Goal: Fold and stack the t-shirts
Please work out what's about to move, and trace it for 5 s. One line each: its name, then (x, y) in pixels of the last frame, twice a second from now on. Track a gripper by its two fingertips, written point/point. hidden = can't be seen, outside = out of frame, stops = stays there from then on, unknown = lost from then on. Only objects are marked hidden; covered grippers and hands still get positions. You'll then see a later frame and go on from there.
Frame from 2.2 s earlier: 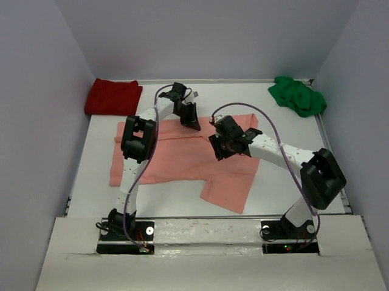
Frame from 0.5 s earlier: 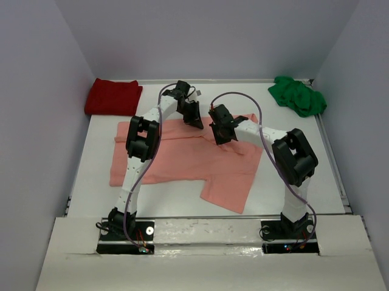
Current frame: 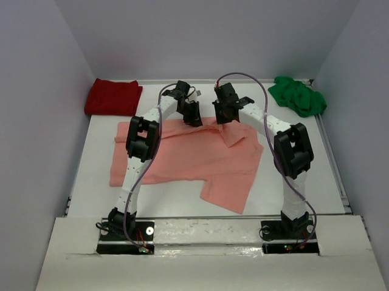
right gripper: (218, 124)/(221, 124) (215, 128)/(225, 127) (218, 132)/(228, 131) (218, 134)/(227, 134) (215, 134)/(224, 133) (217, 131)/(224, 130) (221, 127)/(225, 127) (223, 124)/(227, 124) (221, 124)/(227, 124) (219, 127)/(226, 127) (216, 130)/(223, 131)

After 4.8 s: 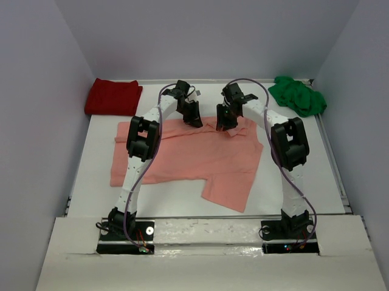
right gripper: (217, 130)/(224, 131) (215, 130)/(221, 130) (215, 129)/(219, 129) (215, 131)/(217, 131) (214, 137)/(215, 137) (210, 148)/(211, 148) (208, 152)/(213, 153) (216, 148)/(220, 151) (225, 143)/(228, 148) (234, 138)/(236, 146) (237, 131)/(240, 138)

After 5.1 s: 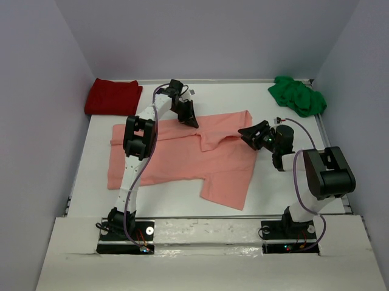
right gripper: (238, 130)/(241, 138) (238, 130)/(241, 136) (236, 126)/(240, 133) (235, 129)/(239, 135) (234, 128)/(238, 134) (230, 126)/(232, 129) (225, 116)/(231, 124) (223, 115)/(230, 124) (225, 123)/(232, 130) (225, 124)/(232, 131) (227, 121)/(233, 129)

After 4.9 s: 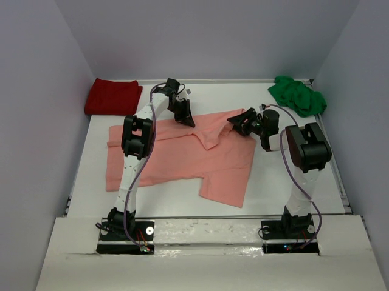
right gripper: (227, 119)/(233, 128) (230, 125)/(232, 132) (229, 127)/(232, 133) (229, 128)/(232, 132) (227, 125)/(230, 129) (226, 127)/(227, 128) (225, 128)/(227, 129) (228, 134)/(230, 136) (232, 143)/(237, 146) (228, 139)/(238, 142) (216, 148)/(224, 148)

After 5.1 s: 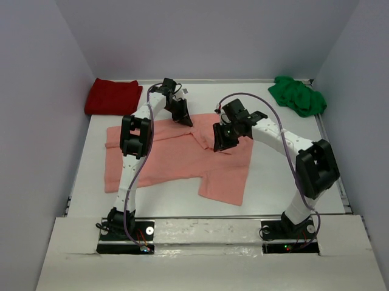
right gripper: (215, 152)/(221, 150) (185, 145)/(201, 162) (181, 141)/(198, 154) (181, 142)/(198, 154) (182, 139)/(198, 151) (179, 136)/(194, 149) (184, 136)/(199, 147) (201, 135)/(211, 132) (211, 129)/(213, 129) (219, 133)/(221, 133) (230, 134)/(231, 134)

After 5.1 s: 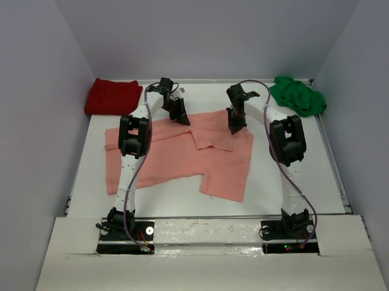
salmon pink t-shirt: (185, 153) (185, 153) (185, 153) (185, 153) (185, 153) (185, 153) (185, 152) (185, 150) (193, 146) (206, 143) (213, 142)
left gripper: (189, 126)/(190, 124) (190, 125)/(191, 124) (184, 111)/(185, 109) (159, 116)/(160, 114) (136, 141)/(138, 140) (128, 139)/(130, 138) (123, 137)/(125, 136) (125, 134)/(126, 133) (137, 124)/(139, 123) (152, 119)/(153, 118) (155, 118)/(157, 118)
right gripper: (232, 134)/(233, 134) (235, 131)/(236, 131) (228, 114)/(230, 114) (221, 108)/(223, 108) (220, 111)/(222, 111) (222, 115)/(224, 115) (223, 117)/(225, 117) (225, 117)/(227, 117) (234, 117)/(236, 117) (247, 116)/(249, 116) (255, 115)/(257, 115)

